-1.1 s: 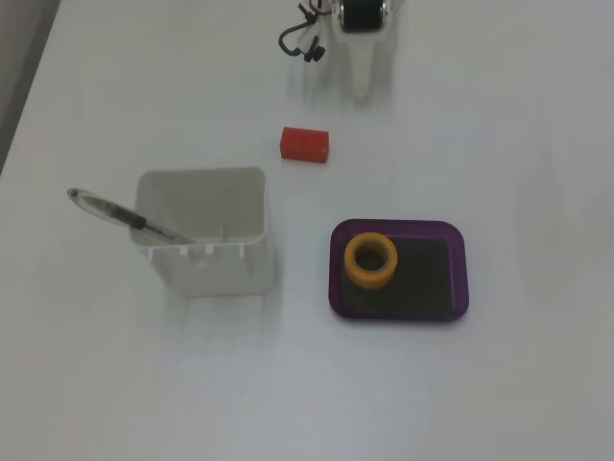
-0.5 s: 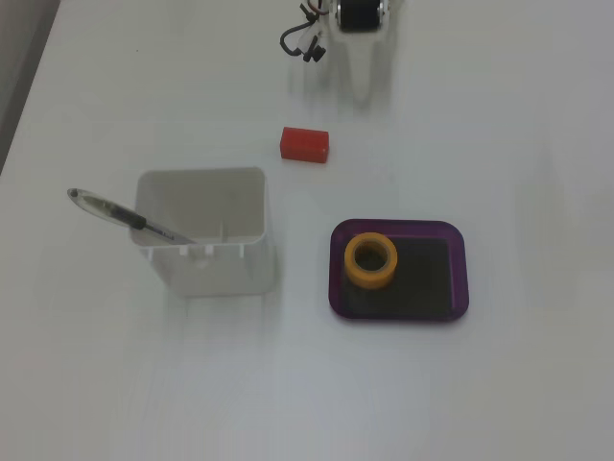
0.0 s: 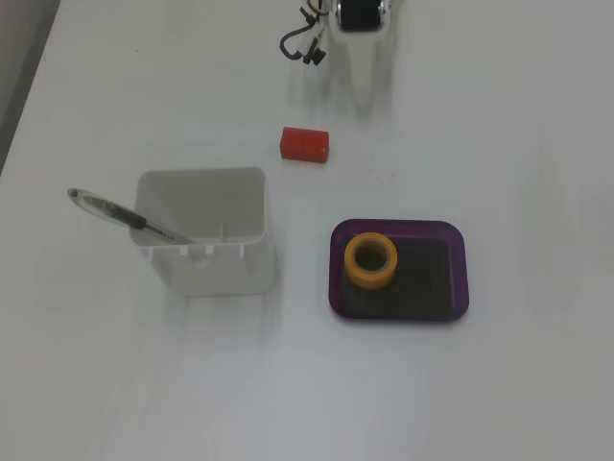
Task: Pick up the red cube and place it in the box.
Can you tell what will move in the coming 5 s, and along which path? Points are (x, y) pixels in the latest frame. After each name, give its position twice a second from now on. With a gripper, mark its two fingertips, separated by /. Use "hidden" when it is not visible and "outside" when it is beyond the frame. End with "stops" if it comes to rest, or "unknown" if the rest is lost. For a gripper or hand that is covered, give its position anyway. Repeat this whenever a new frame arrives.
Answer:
red cube: (305, 145) (305, 145) (305, 145) (305, 145) (307, 140) (343, 111) (424, 57) (440, 149) (433, 230) (438, 248) (458, 246)
gripper: (362, 92)/(362, 92) (308, 92)/(301, 96) (300, 97)/(285, 128) (303, 112)/(290, 148) (306, 120)/(294, 155) (309, 119)/(306, 125) (407, 57)/(410, 60) (440, 161)/(443, 166) (416, 243)/(417, 248) (419, 246)/(420, 252) (450, 242)/(453, 248)

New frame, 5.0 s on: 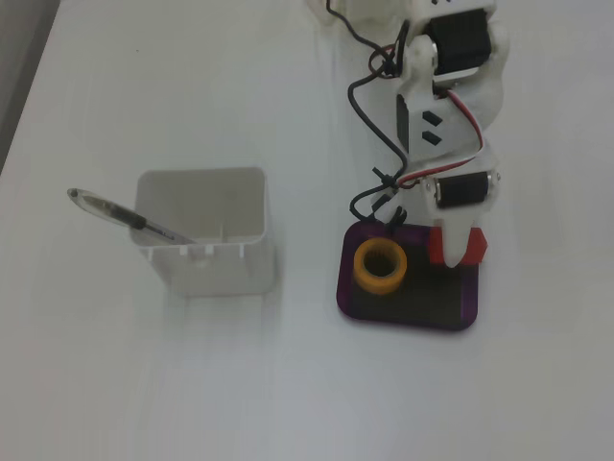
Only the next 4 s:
red cube: (458, 246) (447, 252) (435, 257) stops
gripper: (450, 242)/(453, 248) (448, 243)/(450, 249) (428, 230)/(434, 253) (432, 99)/(442, 121) (367, 50)/(366, 65) (361, 92)/(360, 103) (361, 94)/(361, 97) (361, 94)/(361, 95) unknown

